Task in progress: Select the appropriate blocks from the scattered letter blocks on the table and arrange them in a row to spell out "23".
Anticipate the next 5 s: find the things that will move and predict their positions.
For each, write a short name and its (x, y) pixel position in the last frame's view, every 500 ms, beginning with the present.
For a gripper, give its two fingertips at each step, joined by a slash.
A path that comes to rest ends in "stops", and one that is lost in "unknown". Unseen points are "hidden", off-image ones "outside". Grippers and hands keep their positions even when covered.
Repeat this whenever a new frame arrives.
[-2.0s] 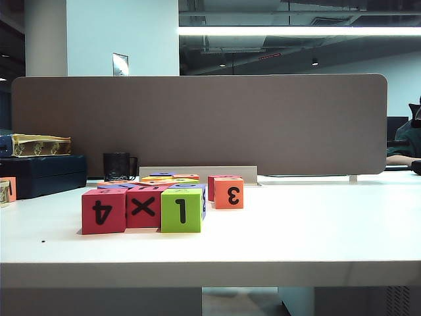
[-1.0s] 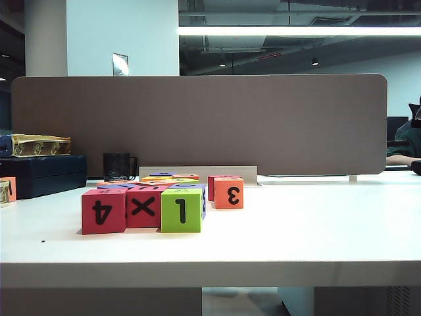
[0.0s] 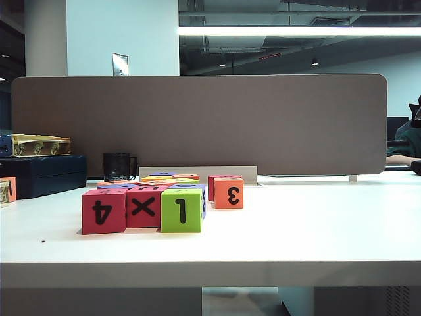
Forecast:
robot's left gripper: outside outside outside (19, 28)/(20, 28) (39, 60)/(40, 60) (46, 76)/(46, 75) (83, 90)/(84, 89) (93, 117)/(99, 115) (108, 126)/(119, 123) (101, 156)/(131, 157) (101, 167)/(127, 172)

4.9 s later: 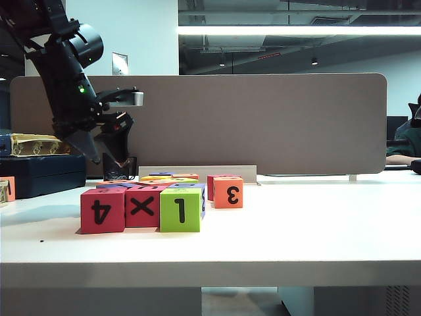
orange block with letter I: (114, 196) (114, 196) (114, 196) (114, 196) (114, 196) (114, 196) (115, 196) (147, 148) (203, 139) (258, 167) (250, 196)
purple block with 8: (117, 202) (117, 202) (124, 194) (123, 199) (120, 201) stops
robot's left gripper: (102, 161)/(128, 166) (111, 178)/(132, 181) (116, 177)/(136, 182) (113, 174)/(134, 179) (110, 175)/(128, 181) (108, 185)/(126, 192) (110, 190)/(123, 195) (128, 137)/(146, 137) (212, 128)/(236, 117) (244, 172)/(274, 165) (234, 196)/(265, 190)

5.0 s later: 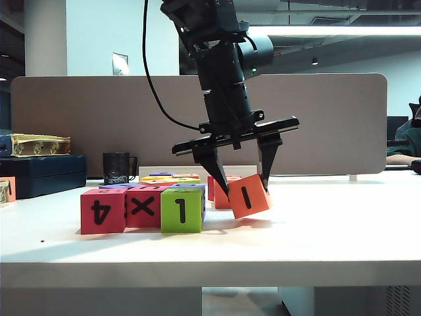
orange block with letter I: (249, 196) (255, 196) (266, 199) (265, 205) (259, 205) stops
green block with letter O: (185, 194) (185, 194) (185, 194) (185, 194) (185, 194) (185, 194) (185, 194) (184, 191) (188, 193) (193, 192) (194, 192)
robot's left gripper: (234, 196)/(265, 190) (236, 198)/(274, 189) (241, 197)/(285, 187) (247, 221)/(292, 216) (240, 215)/(283, 211) (233, 172)/(272, 171) (171, 154)/(196, 161) (176, 176)/(194, 183) (182, 176)/(200, 184) (182, 162)/(200, 171) (185, 178)/(206, 188)

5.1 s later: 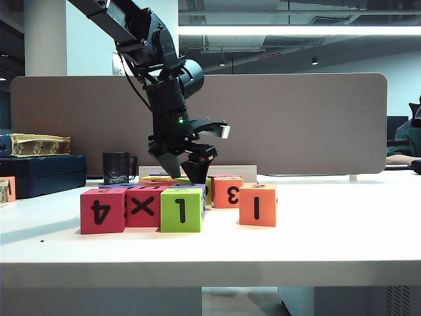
orange block with letter I: (258, 205) (258, 205) (258, 205) (258, 205) (260, 204) (262, 202) (257, 205) (256, 205) (254, 205) (247, 204) (243, 205)
green block with letter O: (193, 192) (195, 191) (235, 141) (275, 139) (295, 167) (304, 168) (300, 160) (312, 157) (298, 187) (285, 197) (281, 204)
robot's left gripper: (183, 181)/(204, 191) (185, 185)/(201, 192) (200, 126)/(216, 128) (275, 121)/(286, 122) (287, 162)/(297, 166) (292, 160)/(302, 168) (291, 149)/(301, 157) (308, 147)/(315, 152) (295, 180)/(299, 186) (277, 191)/(281, 196) (275, 196)/(280, 204)

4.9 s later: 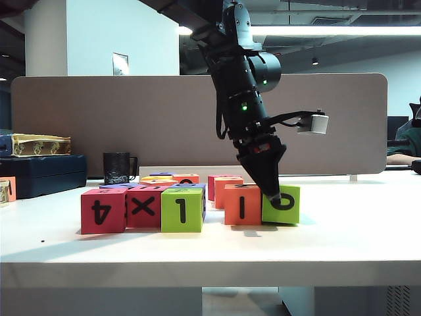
green block with 1 and C: (182, 210) (182, 210) (182, 210) (182, 210) (182, 210) (182, 210) (182, 210) (182, 210) (181, 208) (179, 202) (187, 199)
purple block with M: (187, 203) (187, 203) (187, 203) (187, 203) (187, 203) (187, 203) (187, 203) (187, 203) (189, 202) (195, 197) (212, 195)
orange block with 3: (228, 193) (228, 193) (228, 193) (228, 193) (228, 193) (228, 193) (228, 193) (228, 193) (228, 193) (228, 193) (237, 192)
robot's left gripper: (275, 195)/(280, 202) (273, 199)/(281, 208) (268, 156)/(277, 162) (211, 155)/(226, 154) (177, 159)/(201, 158) (203, 124)/(212, 121) (176, 100)/(177, 99) (148, 189)/(149, 189) (186, 209)/(187, 209) (171, 206)/(172, 206) (159, 176)/(160, 176)
robot's right gripper: outside outside outside outside outside (412, 36)/(412, 36) (399, 39)/(399, 39) (388, 42)/(388, 42) (386, 39)/(386, 39) stops

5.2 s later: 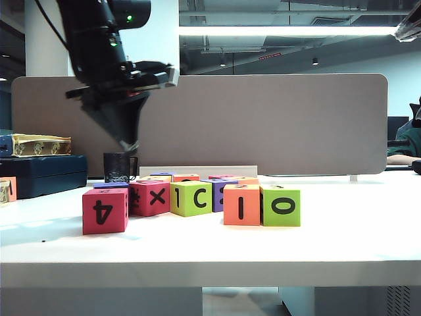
green block with 1 and C: (190, 198) (190, 198) (190, 198) (190, 198) (190, 198) (190, 198) (190, 198) (198, 197) (217, 194) stops
red block with 4: (105, 211) (108, 207) (117, 201) (119, 199) (125, 196) (138, 191) (146, 194) stops
red block with X: (149, 198) (149, 198) (150, 196) (151, 194) (153, 193) (155, 190) stops
purple block with M: (218, 195) (218, 195) (218, 195) (218, 195) (218, 195) (218, 195) (218, 195) (224, 194) (241, 192) stops
orange block with 3: (241, 192) (241, 192) (241, 192) (241, 192) (241, 192) (241, 192) (241, 192) (246, 191) (260, 189) stops
robot's left gripper: (138, 151)/(138, 151) (111, 212)/(111, 212) (139, 214)/(140, 215) (147, 170)/(147, 171) (101, 177)/(102, 178) (146, 190)/(146, 190) (154, 178)/(155, 178) (191, 198)/(192, 198) (194, 186)/(195, 186) (216, 194)/(217, 194) (222, 198)/(223, 198)

